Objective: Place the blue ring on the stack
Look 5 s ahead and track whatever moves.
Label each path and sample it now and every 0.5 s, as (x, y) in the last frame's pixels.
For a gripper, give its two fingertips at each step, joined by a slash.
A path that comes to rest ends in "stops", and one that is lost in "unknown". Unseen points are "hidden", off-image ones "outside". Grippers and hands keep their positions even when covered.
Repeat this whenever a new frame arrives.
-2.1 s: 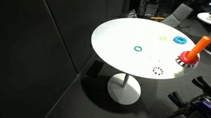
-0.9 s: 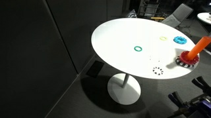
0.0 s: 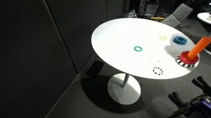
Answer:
gripper: outside outside outside outside/(208, 4) outside/(207, 7) outside/(199, 15) (203, 23)/(192, 24) (196, 28)/(186, 29) (191, 32)/(181, 33) (188, 36)/(179, 38) (185, 39)/(177, 40)

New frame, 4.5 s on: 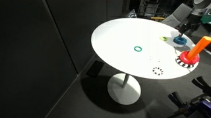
blue ring: (180, 40) (180, 40) (180, 40) (180, 41) (181, 40) (182, 34) (186, 26) (191, 22) (201, 20) (208, 22) (209, 26)
gripper: (188, 36)/(180, 37) (185, 39)/(177, 40) (183, 39)/(175, 41) (182, 40)/(175, 42) (179, 42)/(175, 43) (180, 36)/(177, 36) (183, 27)/(180, 28) (189, 23)/(186, 24) (200, 22)/(197, 23) (210, 24)/(207, 25) outside

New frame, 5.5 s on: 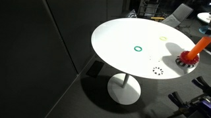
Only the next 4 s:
blue ring: (208, 31) (208, 33) (207, 34) (207, 36) (208, 36) (208, 37) (207, 39) (193, 56) (193, 56)
gripper: (210, 33)/(208, 34) outside/(209, 37) (210, 37)/(207, 39) (210, 39)/(207, 40) (210, 39)/(208, 41) outside/(208, 41) outside/(209, 41) outside/(209, 42) outside/(210, 41)

